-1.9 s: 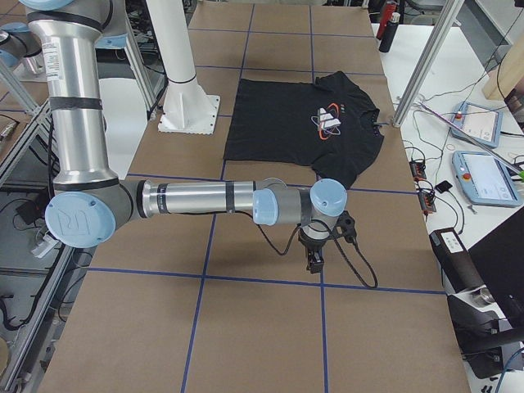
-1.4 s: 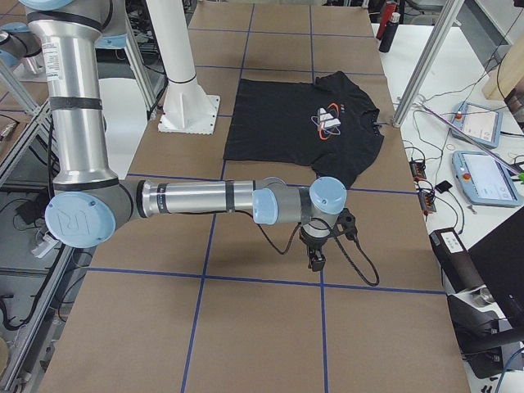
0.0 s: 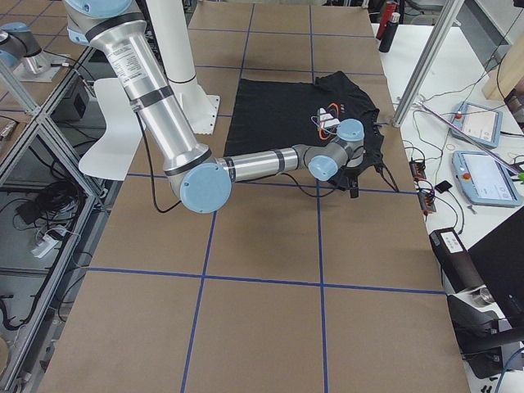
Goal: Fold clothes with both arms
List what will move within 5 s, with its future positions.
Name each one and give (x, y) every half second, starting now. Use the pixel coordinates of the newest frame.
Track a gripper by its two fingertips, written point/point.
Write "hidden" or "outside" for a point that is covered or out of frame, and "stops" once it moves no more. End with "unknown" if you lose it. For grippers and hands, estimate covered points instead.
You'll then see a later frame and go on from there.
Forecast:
robot's left gripper: outside outside outside outside outside outside outside outside (320, 7)/(315, 12) (332, 36)/(328, 41) (333, 59)/(331, 64)
robot's right gripper: (350, 179)/(353, 198) (355, 173)/(351, 189) (351, 178)/(348, 192) (347, 183)/(344, 193) (345, 186)/(345, 187) (343, 161)/(343, 162) (342, 142)/(342, 143) (343, 138)/(343, 138) (346, 128)/(344, 133) (332, 116)/(327, 132) (323, 120)/(318, 138)

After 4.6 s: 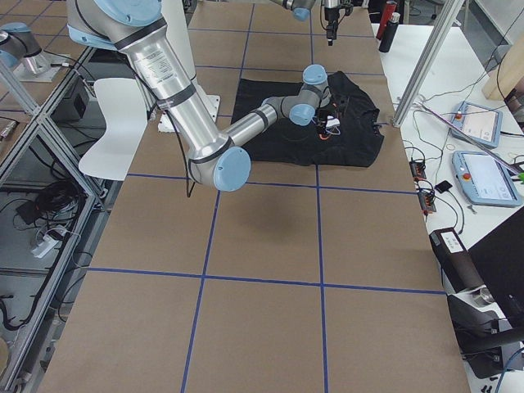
robot's left gripper: (333, 40)/(329, 46) (334, 62)/(331, 67) (337, 69)/(336, 73) (338, 70)/(337, 74) (338, 72)/(338, 72) (340, 72)/(340, 72) (340, 85)/(340, 85) (342, 91)/(342, 91) (338, 88)/(339, 91) (321, 76)/(322, 79) (312, 67)/(313, 68)
robot's right gripper: (329, 116)/(324, 133) (323, 122)/(318, 139) (322, 126)/(317, 143) (322, 127)/(317, 144) (322, 126)/(317, 144) (322, 125)/(317, 143) (322, 126)/(317, 143) (321, 127)/(317, 144) (317, 123)/(312, 140) (286, 125)/(278, 140) (259, 133)/(247, 146)

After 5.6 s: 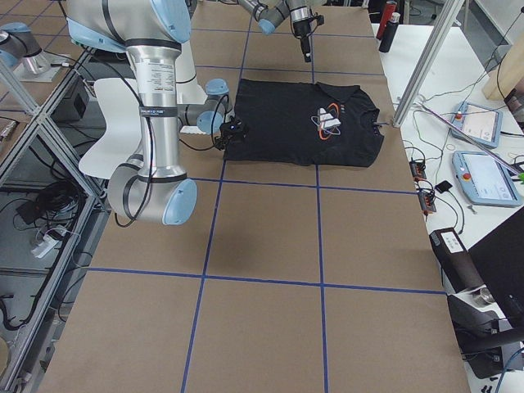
robot's left gripper: (307, 62)/(309, 62) (307, 61)/(309, 61) (307, 62)/(309, 62) (307, 60)/(309, 61) (304, 59)/(306, 60) (287, 67)/(291, 68) (255, 62)/(260, 67) (242, 71)/(247, 75) (240, 76)/(243, 80) stops
robot's right gripper: (242, 143)/(227, 153) (230, 152)/(218, 161) (226, 153)/(217, 160) (224, 157)/(220, 160) (223, 156)/(223, 156) (223, 151)/(223, 151) stops

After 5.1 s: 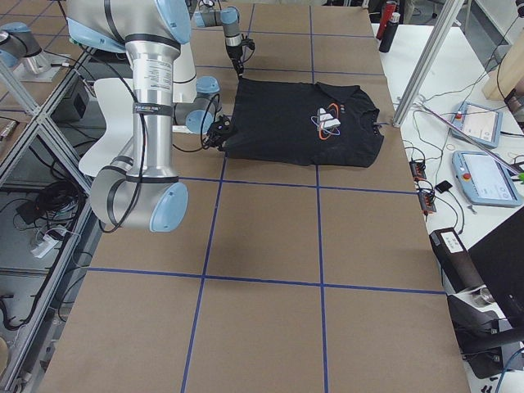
black printed t-shirt: (303, 124) (296, 122) (289, 121) (286, 121) (297, 121) (308, 122) (314, 121) (317, 120) (320, 120) stops
robot's left gripper: (240, 79)/(240, 80) (237, 69)/(237, 69) (227, 62)/(227, 62) (228, 60)/(228, 60) (258, 58)/(258, 58) (289, 54)/(289, 54) (306, 53)/(306, 53) (324, 56)/(324, 56) (327, 52)/(328, 52) (327, 48)/(327, 48) (330, 54)/(330, 54)
robot's right gripper: (220, 150)/(220, 150) (220, 148)/(220, 148) (207, 145)/(207, 145) (209, 143)/(209, 143) (242, 146)/(242, 146) (281, 146)/(281, 146) (304, 148)/(304, 148) (323, 152)/(323, 152) (328, 146)/(328, 146) (328, 146)/(328, 146) (330, 149)/(330, 149)

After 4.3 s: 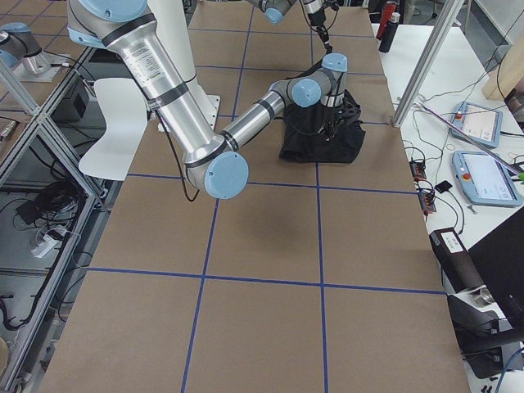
robot's left gripper: (327, 48)/(327, 48) (329, 52)/(329, 52) (331, 57)/(331, 57) (335, 60)/(335, 60) (337, 63)/(337, 63) (341, 64)/(341, 64) (341, 63)/(343, 65) (341, 62)/(342, 64) (339, 59)/(341, 61) stops
robot's right gripper: (328, 144)/(328, 144) (329, 148)/(329, 148) (335, 149)/(335, 149) (344, 154)/(344, 154) (347, 155)/(347, 155) (349, 157)/(349, 157) (352, 148)/(351, 149) (352, 142)/(346, 147) (319, 142)/(313, 148) (301, 141)/(295, 147) (292, 146)/(285, 152)

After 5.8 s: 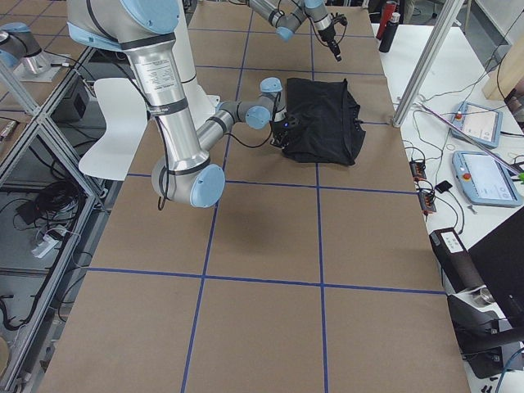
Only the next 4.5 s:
black printed t-shirt: (323, 122) (319, 123) (307, 129) (290, 138) (277, 140) (264, 141) (250, 143) stops
robot's left gripper: (337, 58)/(339, 60) (337, 58)/(339, 60) (337, 58)/(339, 60) (337, 59)/(338, 61) (336, 59)/(338, 61) (323, 62)/(326, 63) (296, 68)/(300, 69) (270, 86)/(275, 88) (265, 91)/(269, 94) (266, 93)/(269, 96)
robot's right gripper: (285, 151)/(285, 151) (281, 150)/(281, 150) (268, 151)/(268, 151) (232, 150)/(232, 150) (187, 143)/(186, 143) (192, 136)/(184, 142) (246, 124)/(230, 134) (287, 131)/(274, 144) (297, 134)/(284, 148) (297, 137)/(284, 150)

